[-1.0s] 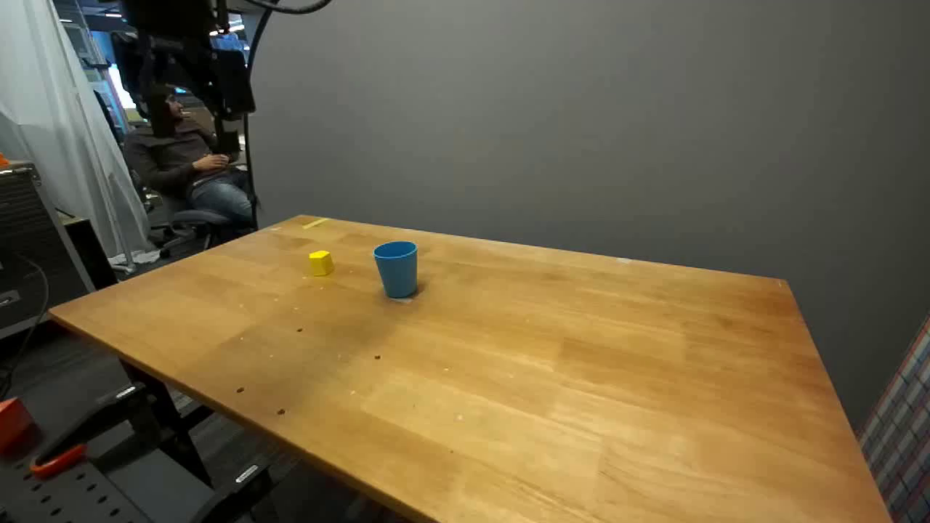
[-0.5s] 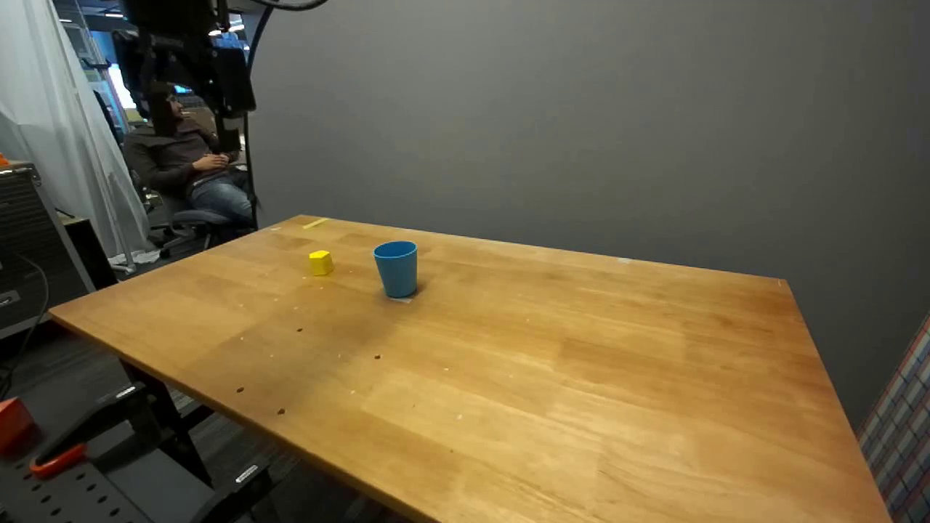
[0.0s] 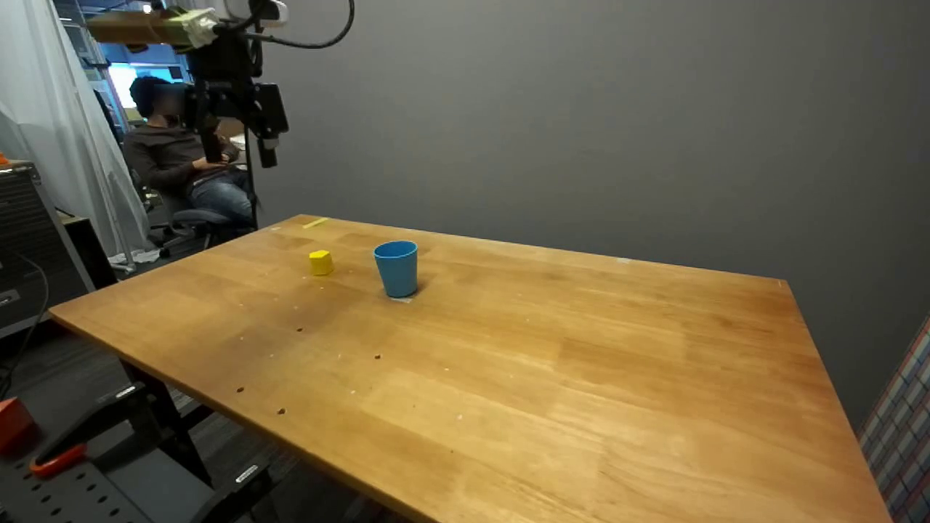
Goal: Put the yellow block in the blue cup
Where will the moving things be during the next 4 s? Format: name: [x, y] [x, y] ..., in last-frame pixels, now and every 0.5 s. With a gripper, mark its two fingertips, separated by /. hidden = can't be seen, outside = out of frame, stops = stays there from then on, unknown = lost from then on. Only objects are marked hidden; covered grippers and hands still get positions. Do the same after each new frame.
yellow block: [321, 263] [321, 263] [321, 263] [321, 263] [322, 263] [337, 227] [371, 195] [382, 226] [389, 233]
gripper: [269, 166]/[219, 163] [314, 204]/[271, 207] [337, 234]/[297, 234] [342, 255]/[304, 254] [339, 268]/[312, 267] [340, 237]/[322, 237] [384, 192]/[367, 194] [393, 229]/[376, 230] [400, 239]/[382, 240]

